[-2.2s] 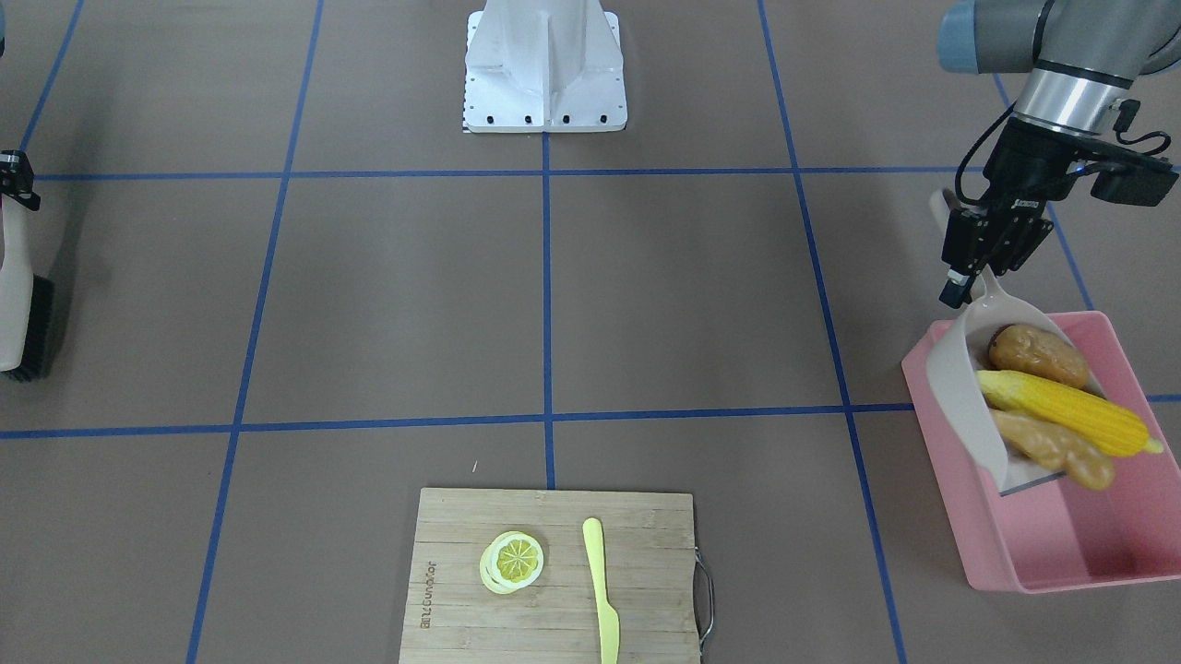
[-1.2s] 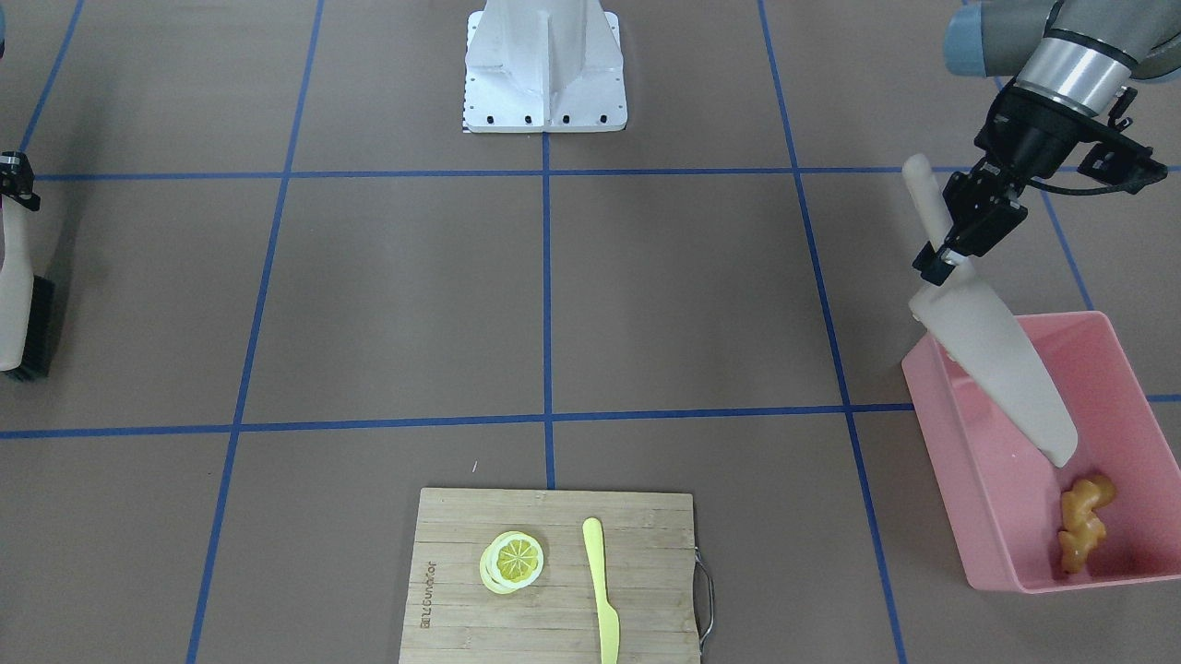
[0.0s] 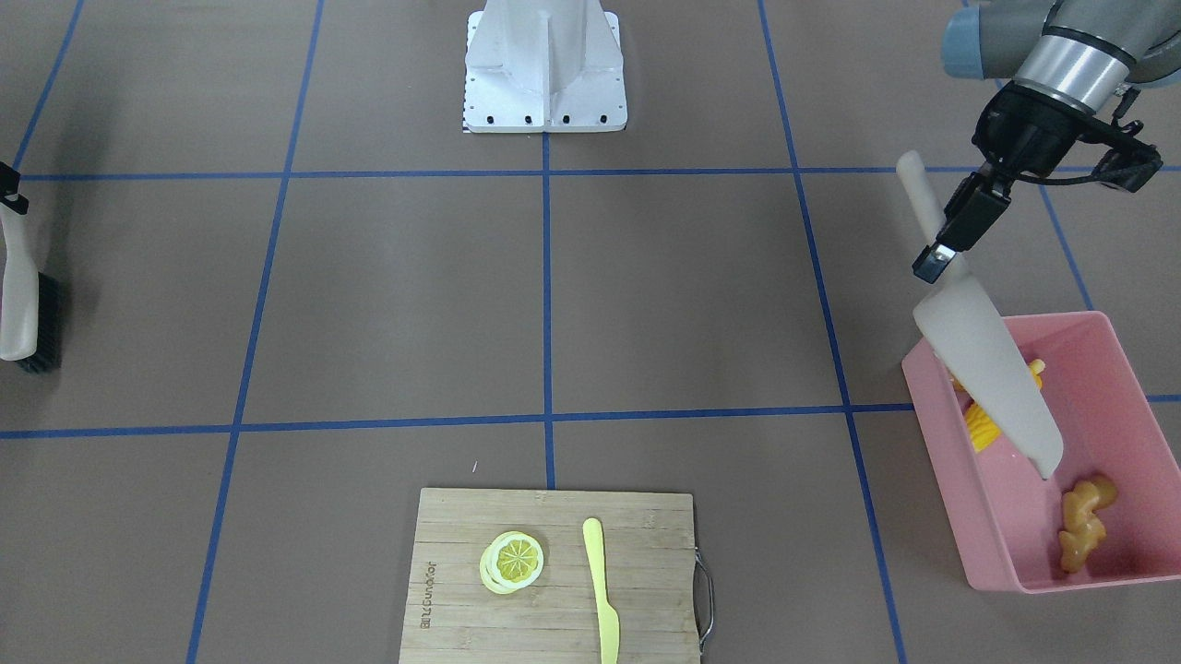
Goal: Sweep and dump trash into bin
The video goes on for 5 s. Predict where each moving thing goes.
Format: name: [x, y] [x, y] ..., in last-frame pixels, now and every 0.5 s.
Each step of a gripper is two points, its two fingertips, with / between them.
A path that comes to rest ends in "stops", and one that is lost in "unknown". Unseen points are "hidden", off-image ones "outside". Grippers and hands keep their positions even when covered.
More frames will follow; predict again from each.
white dustpan: [984, 350] [950, 352] [914, 351] [873, 345] [779, 324] [697, 299] [655, 267] [641, 258] [644, 264] [647, 270] [646, 274]
robot's left gripper: [922, 276]/[923, 281] [925, 279]/[907, 272] [955, 297]/[925, 283] [959, 311]/[931, 298] [878, 318]/[859, 304] [761, 293]/[754, 277] [704, 272]/[703, 254] [696, 259]/[695, 240] [697, 265]/[695, 246] [708, 280]/[706, 261] [702, 288]/[701, 269]
robot's right gripper: [24, 209]/outside outside outside outside outside outside outside stops

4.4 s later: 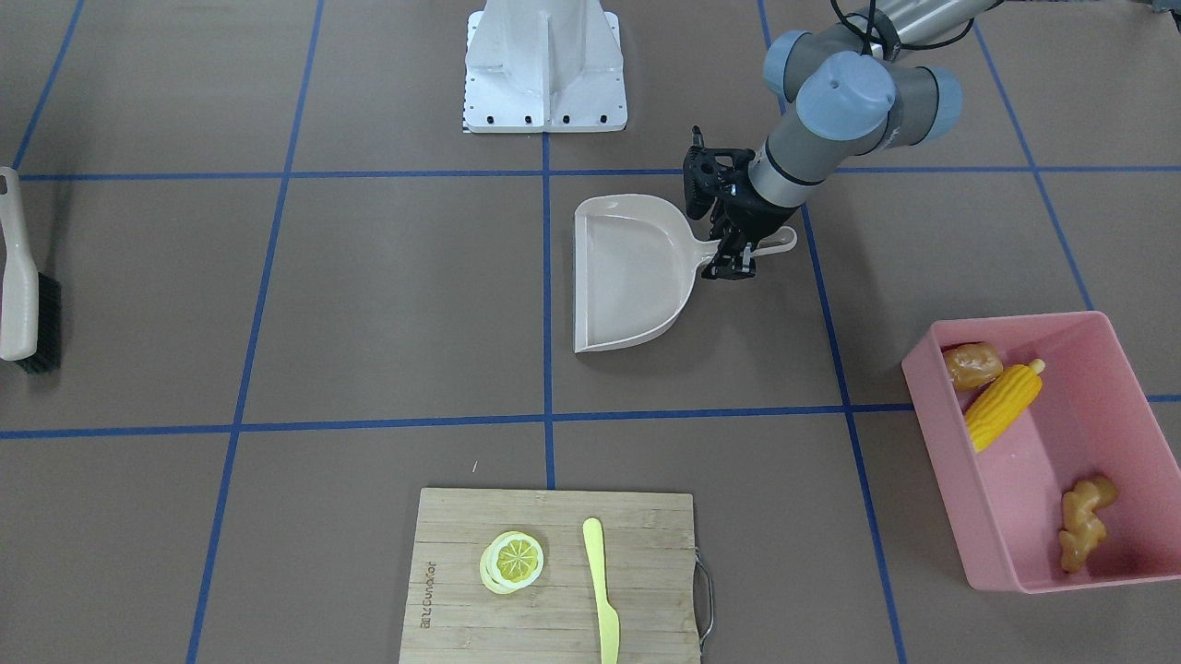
robot's left gripper: [707, 278]/[706, 259] [702, 288]/[701, 269] [703, 293]/[701, 266] [752, 321]/[740, 265] [917, 371]/[874, 313] [1059, 370]/[986, 314] [1170, 313]/[1088, 270] outside/[1156, 214] outside outside outside

